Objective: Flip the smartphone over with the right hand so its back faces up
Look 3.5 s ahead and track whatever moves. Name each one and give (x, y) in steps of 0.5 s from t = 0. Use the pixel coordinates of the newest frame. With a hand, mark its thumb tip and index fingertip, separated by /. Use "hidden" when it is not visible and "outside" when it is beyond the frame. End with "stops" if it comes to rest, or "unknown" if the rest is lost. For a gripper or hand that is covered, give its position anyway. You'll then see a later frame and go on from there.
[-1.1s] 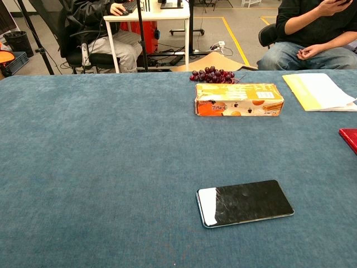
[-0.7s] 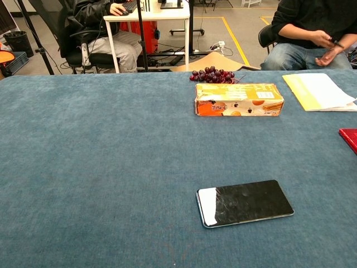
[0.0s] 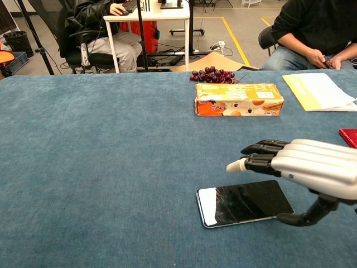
light blue smartphone: (245, 204) (245, 204) (243, 202) (240, 199) (237, 186) (227, 147) stops
silver and black robot hand: (278, 217)/(228, 169) (267, 224)/(220, 183) (258, 219)/(217, 185) (252, 209)/(217, 192) (248, 187)/(222, 184) (237, 144)/(220, 136) (239, 125)/(200, 99) (287, 117)/(252, 44)
human hand of person in black sweater on the left: (325, 61)/(326, 68) (321, 64)/(321, 70) (318, 65)/(319, 70) (317, 65)/(318, 71) (315, 65)/(316, 71) (313, 65)/(314, 71) stops
human hand of person in black sweater on the right: (327, 62)/(332, 69) (327, 66)/(330, 71) (326, 67)/(330, 71) (326, 67)/(329, 71) (325, 68)/(328, 71) (324, 68)/(327, 71) stops

